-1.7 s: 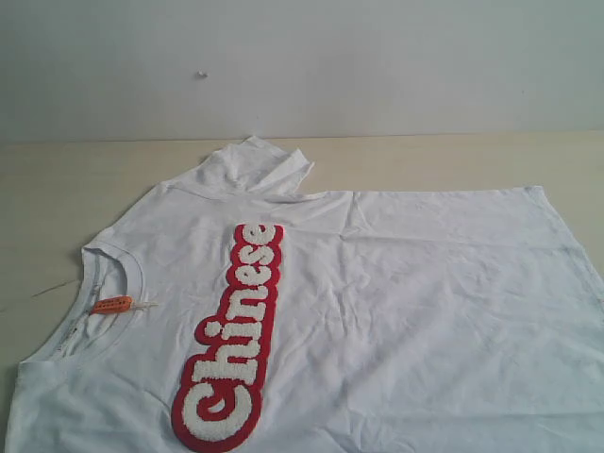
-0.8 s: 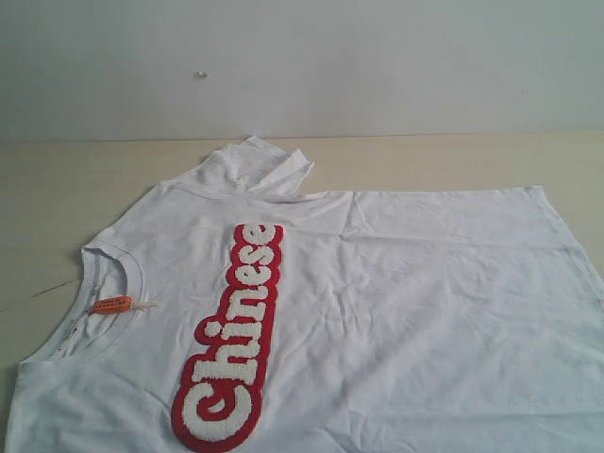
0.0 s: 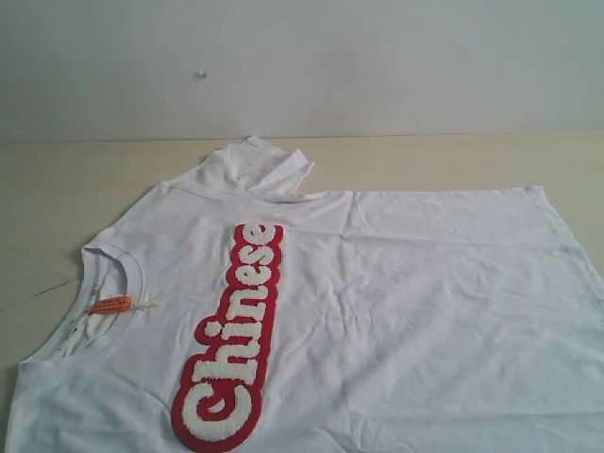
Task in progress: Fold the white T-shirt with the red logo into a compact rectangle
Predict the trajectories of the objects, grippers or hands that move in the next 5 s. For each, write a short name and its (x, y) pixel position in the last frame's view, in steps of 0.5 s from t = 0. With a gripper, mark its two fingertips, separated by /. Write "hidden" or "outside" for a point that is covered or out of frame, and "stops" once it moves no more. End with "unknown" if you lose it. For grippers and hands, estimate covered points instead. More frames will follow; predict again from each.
robot's left gripper: outside outside outside outside outside outside (33, 240)/(33, 241) (11, 347)/(8, 357) (36, 318)/(4, 447) (56, 311)/(36, 435) (52, 303)/(32, 427)
robot's right gripper: outside outside outside outside outside outside outside outside (583, 367)/(577, 248) (593, 367)/(583, 246) (595, 347)/(589, 228)

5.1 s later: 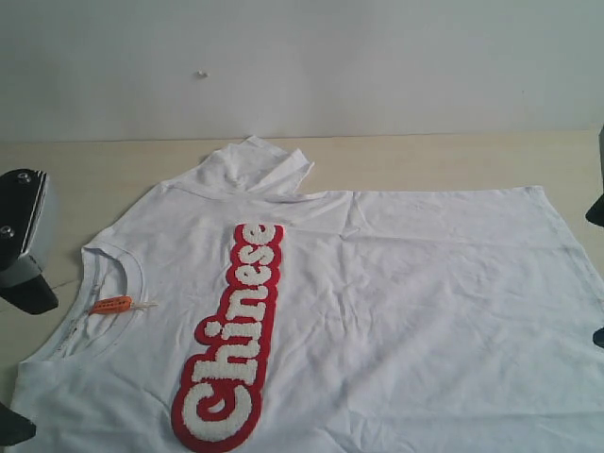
robot's left gripper: (51, 308)/(29, 433) (28, 369)/outside (35, 363)/outside (85, 263)/(43, 341) (119, 245)/(84, 313) (126, 255)/(91, 327) (97, 259)/(64, 329) (117, 275)/(86, 343) stops
robot's right gripper: (597, 342)/(591, 223) (596, 290)/(600, 167) (546, 294)/(570, 191) (591, 360)/(560, 261) (550, 312)/(527, 225) (545, 326)/(515, 245) (530, 327)/(500, 254) (529, 328)/(500, 255) (556, 338)/(524, 267) (594, 369)/(558, 297) (560, 364)/(545, 294)

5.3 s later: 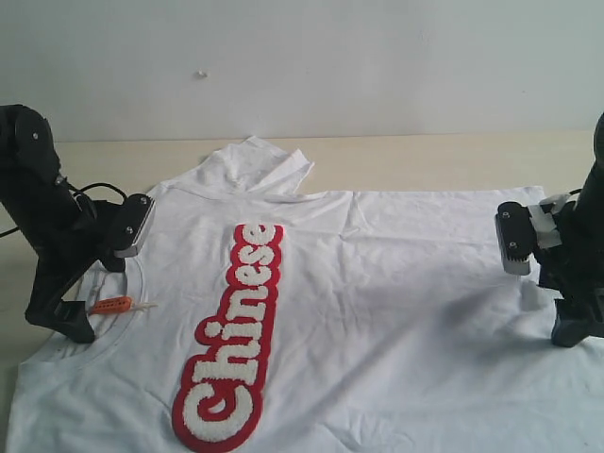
white T-shirt with red logo: (315, 319) (314, 320) (313, 322) (311, 323) (288, 297) (264, 236) (271, 260) (286, 324) (300, 389) (293, 351) (289, 322)
robot's left gripper: (120, 273)/(90, 341) (124, 272)/(96, 340) (116, 287)/(101, 338) (74, 312)/(71, 317) (27, 237)/(25, 242) outside outside outside outside outside (56, 208)/(59, 213)
robot's right gripper: (561, 352)/(548, 298) (564, 326)/(564, 324) (564, 325)/(563, 323) (564, 318)/(564, 317) (587, 211)/(586, 209) outside outside outside outside (591, 260)/(591, 258) (541, 256)/(542, 255)

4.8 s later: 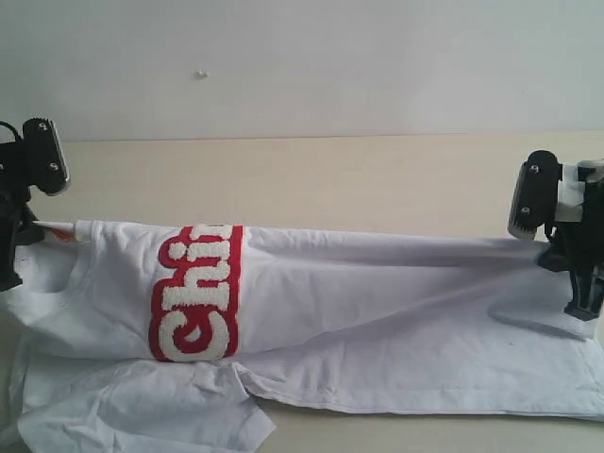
white T-shirt with red logo: (288, 328) (291, 311) (291, 313) (291, 313) (291, 313) (291, 313) (292, 313) (295, 312) (291, 315) stops
robot's left gripper: (31, 232)/(32, 237) (69, 200)/(73, 204) (49, 169)/(102, 222) outside/(32, 209) outside/(33, 292) outside/(65, 361) (53, 374)/(120, 344) (89, 397)/(110, 387) (66, 370)/(69, 366) (29, 402)/(80, 356) (51, 439)/(84, 412)
robot's right gripper: (552, 264)/(552, 263) (536, 244)/(540, 233) (531, 271)/(546, 226) (522, 279)/(543, 229) (513, 303)/(533, 253) (495, 313)/(514, 267) (489, 316)/(507, 270) (477, 312)/(496, 267) (474, 313)/(493, 268) (473, 316)/(491, 272) (468, 314)/(487, 270)

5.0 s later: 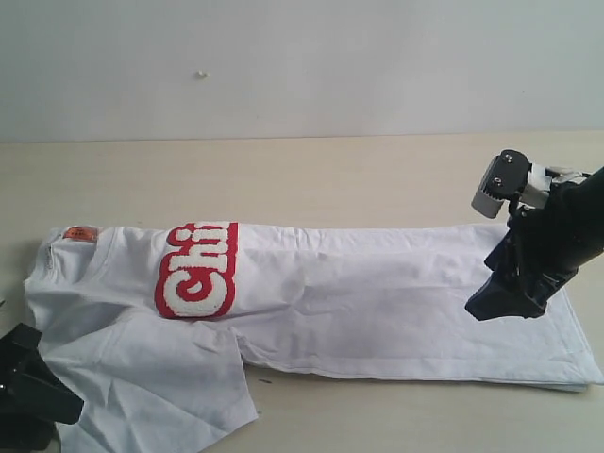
robot's left gripper: (51, 439)/(84, 412) (101, 443)/(106, 441) outside (70, 348)/(98, 274) (38, 401)/(60, 373) (11, 408)/(46, 389) (18, 436)/(58, 420) (44, 432)/(79, 419) (87, 450)/(106, 441) (155, 371)/(156, 369) (85, 275)/(103, 230)
robot's right gripper: (468, 314)/(487, 270) (464, 312)/(483, 269) (459, 314)/(478, 272) (455, 317)/(472, 276) (453, 316)/(470, 275) (450, 313)/(467, 272) stops

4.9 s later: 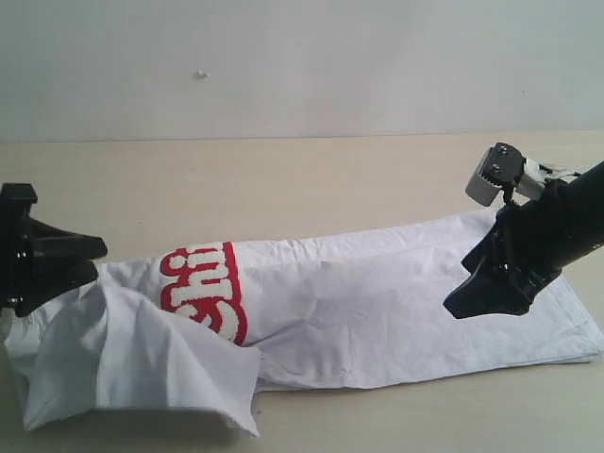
robot's left gripper: (104, 275)/(113, 252) (107, 289)/(120, 263) (57, 383)/(58, 383) outside/(79, 446) outside/(66, 438) outside/(74, 448) (76, 430)/(97, 411) (128, 326)/(129, 324) (101, 328)/(126, 298) (68, 248)/(99, 250) (111, 418)/outside

